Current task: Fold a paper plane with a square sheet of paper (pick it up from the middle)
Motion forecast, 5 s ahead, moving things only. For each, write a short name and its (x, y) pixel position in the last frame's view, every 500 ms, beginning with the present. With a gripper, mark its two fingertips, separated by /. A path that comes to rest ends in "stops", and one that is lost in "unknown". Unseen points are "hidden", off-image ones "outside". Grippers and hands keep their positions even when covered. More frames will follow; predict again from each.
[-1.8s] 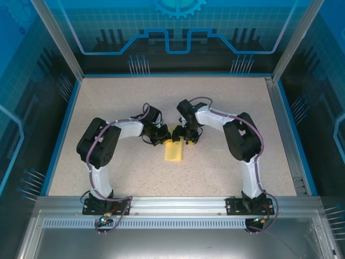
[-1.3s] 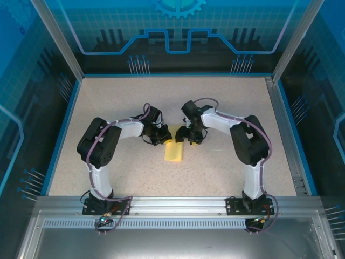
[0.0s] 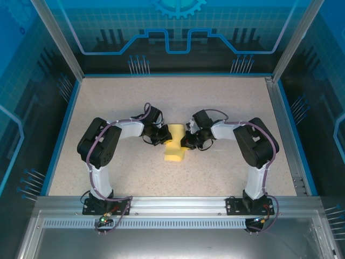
robot's right gripper: (181, 147)/(181, 147) (179, 149)/(179, 149) (181, 151)/(181, 151) (181, 155)/(181, 155) (180, 158)/(180, 158) (180, 158)/(181, 158) (180, 160)/(181, 160) (183, 154)/(183, 154) (182, 140)/(182, 140) stops

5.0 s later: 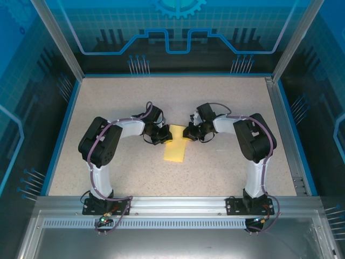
robot's right gripper: (183, 137)/(183, 138) (183, 131)/(184, 131) (184, 130)/(185, 130) (184, 129)/(185, 129) (184, 126)/(185, 126) (186, 127)/(186, 127) (183, 140)/(184, 141) (180, 146)/(181, 147) (181, 150)/(182, 150) (181, 158)/(182, 158) (180, 161)/(181, 161)

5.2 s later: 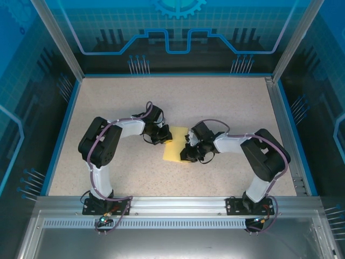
robot's left gripper: (171, 141)/(171, 141) (165, 133)/(169, 131) (161, 137)/(164, 135) (154, 136)/(158, 133) (158, 139)/(163, 135) (163, 141)/(168, 137) (164, 142)/(169, 138) (165, 144)/(171, 140) (166, 145)/(172, 141) (168, 145)/(173, 142) (170, 142)/(176, 138)
robot's right gripper: (181, 160)/(181, 160) (188, 148)/(191, 149) (194, 150)/(198, 152) (188, 145)/(191, 146) (181, 142)/(184, 144) (182, 145)/(185, 147) stops

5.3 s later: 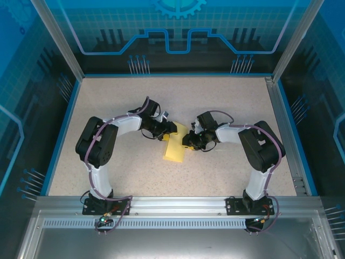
robot's left gripper: (172, 137)/(177, 134) (174, 135)/(176, 134) (175, 136)/(175, 136) (174, 138)/(174, 138) (175, 139)/(175, 139) (175, 139)/(176, 139) (176, 137)/(176, 137) (176, 137)/(176, 137) (171, 137)/(175, 135) (161, 139)/(163, 137) (164, 144)/(165, 143)
robot's right gripper: (183, 145)/(186, 147) (181, 140)/(191, 142) (182, 142)/(195, 144) (182, 128)/(196, 132) (181, 133)/(193, 136) (166, 159)/(179, 154) (171, 156)/(180, 151) (174, 155)/(179, 153) (174, 155)/(175, 155) (174, 152)/(174, 152) (173, 150)/(174, 150)

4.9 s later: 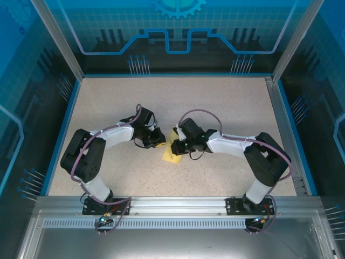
robot's left gripper: (164, 144)/(165, 143) (166, 145)/(167, 144) (167, 146)/(168, 145) (167, 146)/(168, 145) (167, 146)/(169, 145) (167, 145)/(169, 145) (168, 146)/(169, 145) (169, 146)/(170, 145) (169, 145)/(170, 145) (173, 143)/(174, 142) (174, 143)/(175, 143)
robot's right gripper: (173, 150)/(173, 150) (179, 150)/(179, 150) (180, 150)/(181, 150) stops

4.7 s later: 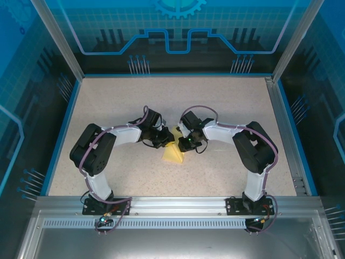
robot's right gripper: (181, 150)/(183, 149) (181, 150)/(183, 149) (180, 147)/(185, 145) (174, 152)/(175, 151) (175, 155)/(176, 155) (177, 158)/(179, 158) (177, 159)/(178, 159) (179, 161)/(181, 161) (180, 162)/(182, 162) (181, 164)/(183, 164) (180, 158)/(181, 158)

